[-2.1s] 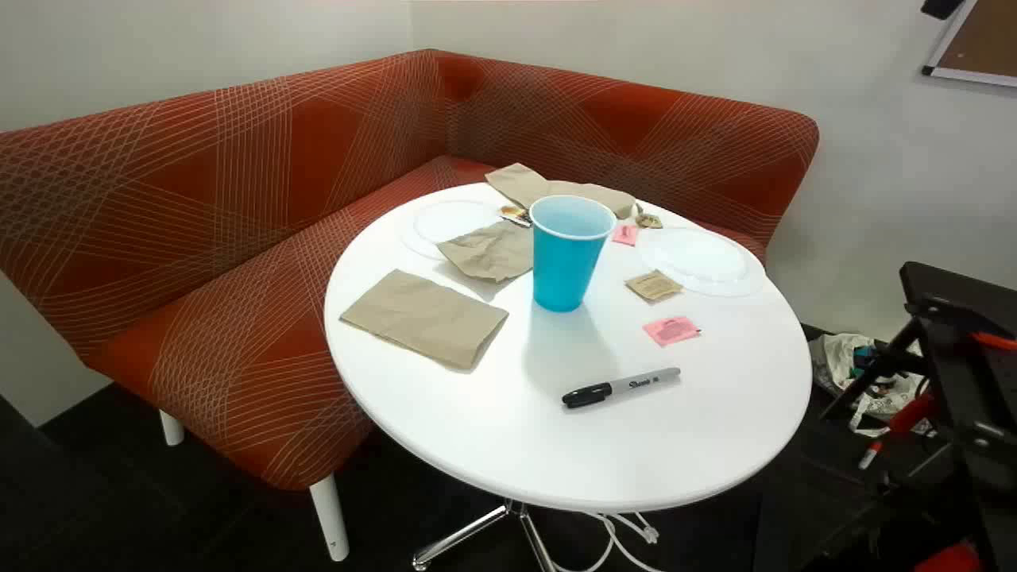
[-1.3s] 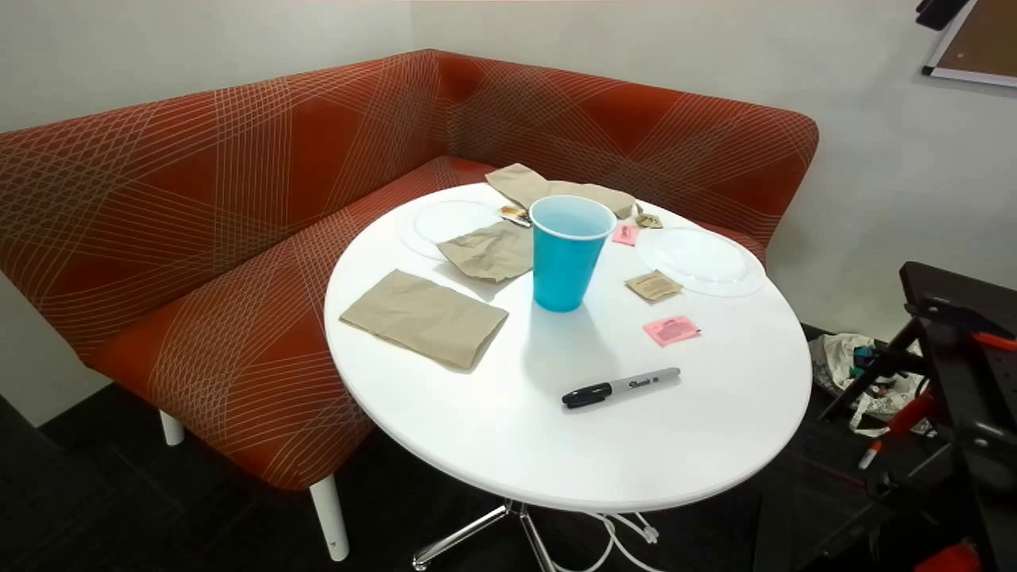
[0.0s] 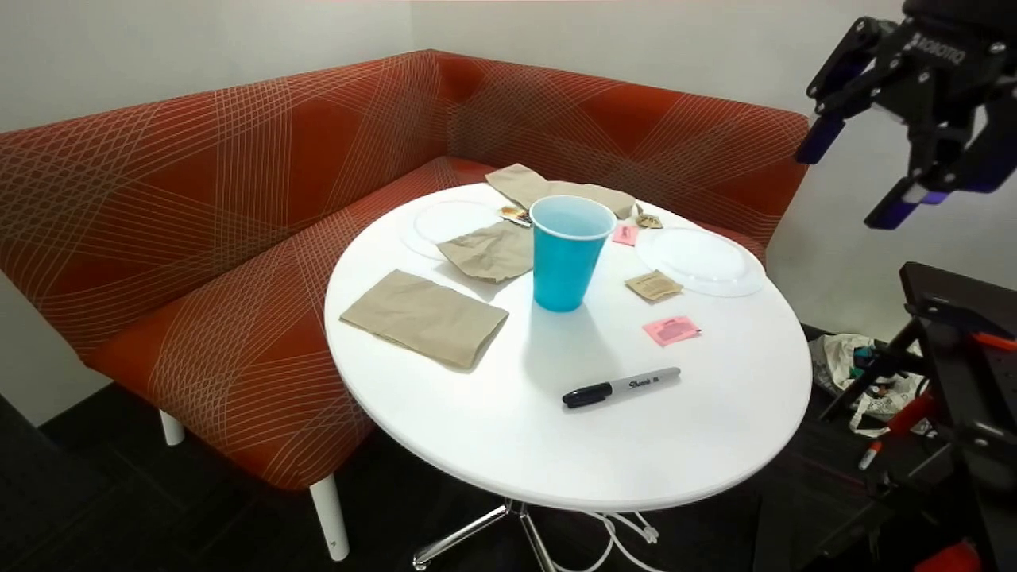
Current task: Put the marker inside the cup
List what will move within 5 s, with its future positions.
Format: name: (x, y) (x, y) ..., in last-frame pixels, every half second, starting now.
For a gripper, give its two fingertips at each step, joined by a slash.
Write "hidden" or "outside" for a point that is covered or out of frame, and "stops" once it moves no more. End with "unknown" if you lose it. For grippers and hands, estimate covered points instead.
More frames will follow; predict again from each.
gray Sharpie marker with black cap: (621, 386) (621, 386) (621, 386) (621, 386) (621, 386) (617, 380) (629, 326) (642, 268) (655, 210) (661, 165) (631, 151)
gripper: (804, 160)/(874, 220) (728, 230)/(798, 294) (658, 284)/(722, 349) (606, 316)/(662, 379) (578, 339)/(629, 400) (570, 357)/(598, 394) (573, 366)/(581, 377) (579, 305)/(585, 317) (611, 214)/(617, 226) (617, 173)/(623, 185) (582, 149)/(584, 163)

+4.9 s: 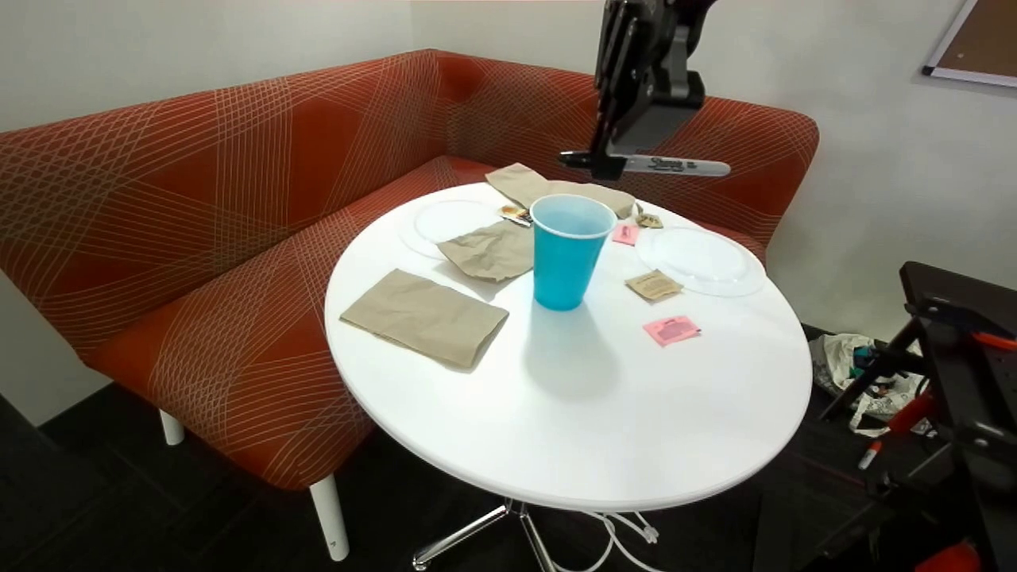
gray Sharpie marker with black cap: (645, 164) (593, 117) (567, 86) (566, 76) (564, 76) (570, 9) (587, 11) (590, 58) (590, 95) (591, 139) (583, 167)
gripper: (599, 162)/(603, 176) (552, 101)/(549, 117) (537, 57)/(526, 71) (547, 27)/(530, 36) (551, 31)/(533, 38) outside outside (593, 6)/(574, 10) (595, 60)/(578, 64) (595, 113)/(579, 116) (590, 139)/(575, 142)

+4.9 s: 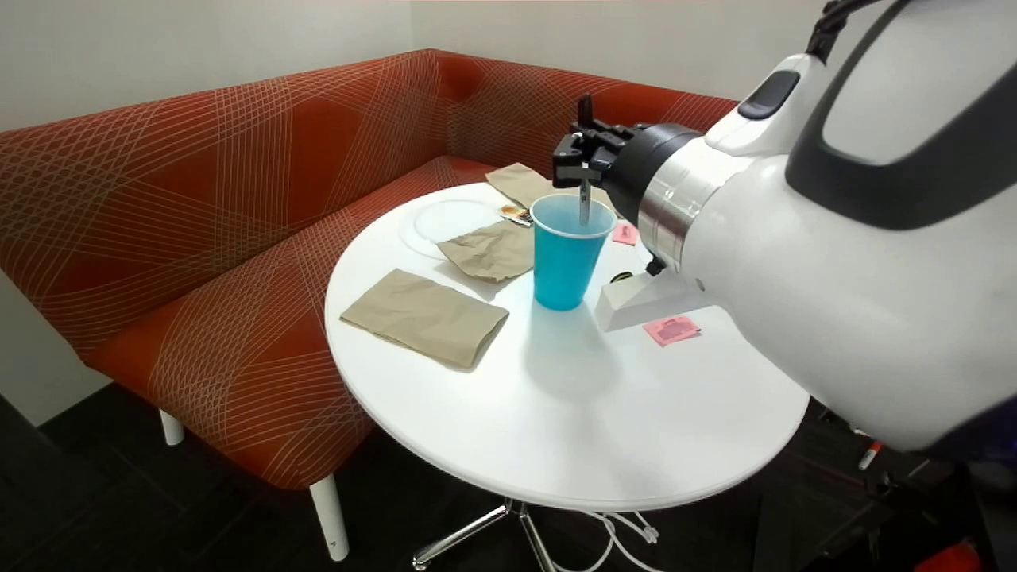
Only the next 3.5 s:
gray Sharpie marker with black cap: (585, 164) (574, 190) (572, 212) (559, 244) (558, 254) stops
gripper: (591, 136)/(576, 139) (581, 158)/(566, 161) (577, 180)/(563, 183) (594, 175)/(541, 184) (602, 153)/(518, 161) (634, 109)/(545, 112) (680, 6)/outside unknown

